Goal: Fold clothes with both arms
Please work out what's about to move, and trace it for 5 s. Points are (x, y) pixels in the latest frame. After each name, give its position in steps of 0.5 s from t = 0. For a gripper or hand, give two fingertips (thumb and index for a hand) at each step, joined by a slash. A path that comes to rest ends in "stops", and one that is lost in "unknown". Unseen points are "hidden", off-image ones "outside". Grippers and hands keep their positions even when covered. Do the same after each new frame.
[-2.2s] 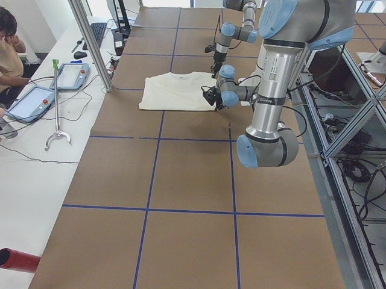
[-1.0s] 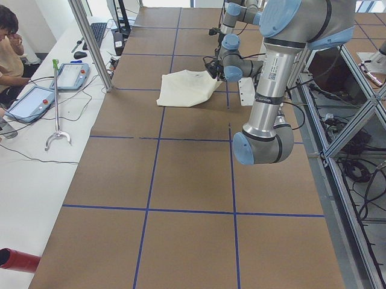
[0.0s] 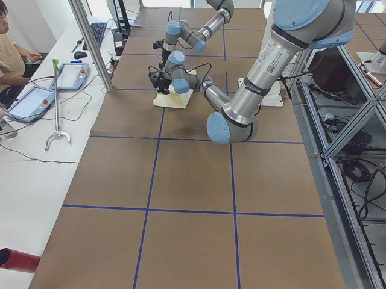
human hand on the right: (34, 61)/(41, 59) (35, 62)/(41, 61) (36, 63)/(42, 63) (35, 63)/(41, 63) (35, 62)/(40, 63) (35, 63)/(39, 63) (35, 64)/(40, 64) (35, 63)/(39, 63) (24, 50)/(26, 47) (10, 35)/(7, 28) (9, 36)/(4, 30)
robot's left gripper: (159, 93)/(159, 92) (150, 100)/(147, 90) (154, 102)/(150, 90) (158, 106)/(157, 103) (166, 105)/(166, 105) (178, 102)/(178, 102) (188, 101)/(188, 100) (199, 101)/(199, 100) (192, 90)/(192, 89) (193, 91)/(193, 90) (188, 100)/(188, 100)
robot's right gripper: (163, 75)/(166, 73) (155, 72)/(161, 68) (157, 70)/(163, 66) (164, 70)/(165, 69) (166, 69)/(166, 69) (165, 69)/(165, 69) (165, 69)/(165, 69) (165, 69)/(165, 69) (167, 65)/(167, 65) stops

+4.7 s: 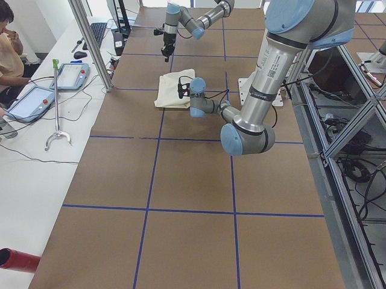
human hand on the right: (9, 36)/(5, 30) (9, 36)/(4, 30) (12, 41)/(10, 36) (26, 57)/(28, 57) outside outside outside outside outside outside (39, 57)/(38, 61)
robot's left gripper: (193, 94)/(193, 94) (186, 102)/(186, 102) (187, 109)/(187, 109) (185, 110)/(185, 110) (170, 133)/(170, 133) (148, 166)/(148, 166) (168, 198)/(173, 188) (181, 211)/(188, 190) (173, 206)/(183, 186) (169, 200)/(180, 181) (166, 187)/(178, 169)
robot's right gripper: (167, 63)/(167, 63) (167, 63)/(167, 63) (167, 63)/(167, 63) (168, 56)/(168, 56) (170, 31)/(170, 31) (180, 18)/(180, 17) (189, 15)/(189, 11) (192, 9)/(192, 5) stops

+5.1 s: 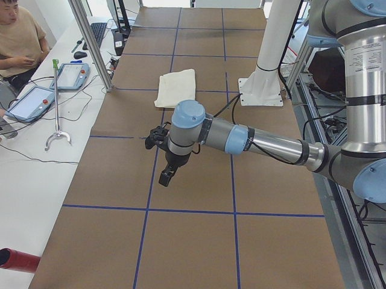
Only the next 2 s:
human hand on the left: (31, 59)/(35, 61) (38, 58)/(42, 61) (45, 58)/(48, 60) stops
robot's left gripper: (165, 185)/(177, 167) (165, 180)/(177, 163) (166, 182)/(179, 164) (173, 184)/(183, 165) (173, 178)/(181, 158)

